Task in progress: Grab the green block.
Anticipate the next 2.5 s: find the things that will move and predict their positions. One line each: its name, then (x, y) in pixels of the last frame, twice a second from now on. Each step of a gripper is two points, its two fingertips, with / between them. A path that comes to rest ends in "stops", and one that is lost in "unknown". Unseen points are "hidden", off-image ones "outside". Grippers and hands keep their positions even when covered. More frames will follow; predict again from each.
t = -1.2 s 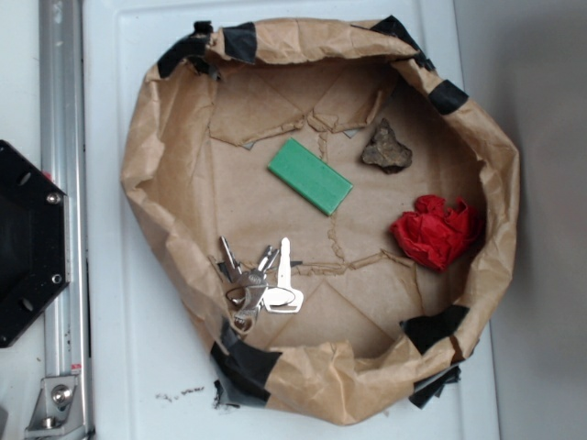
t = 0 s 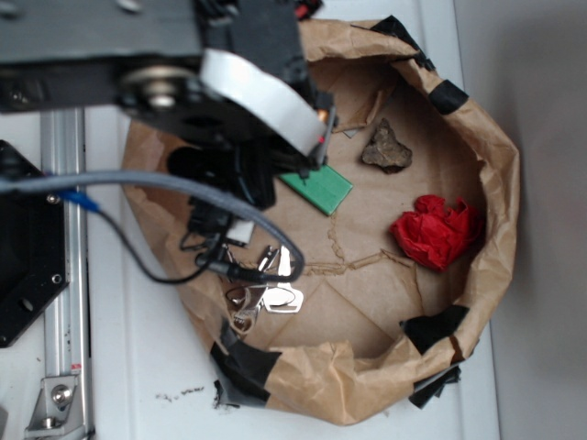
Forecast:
green block: (310, 177) (310, 182) (310, 188) (307, 194) (296, 187) (288, 180)
black robot gripper: (183, 161)/(262, 183) (218, 172)/(291, 193) (253, 182)/(320, 202) (277, 192)/(340, 210) (262, 189)/(336, 208) (249, 185)/(336, 203)

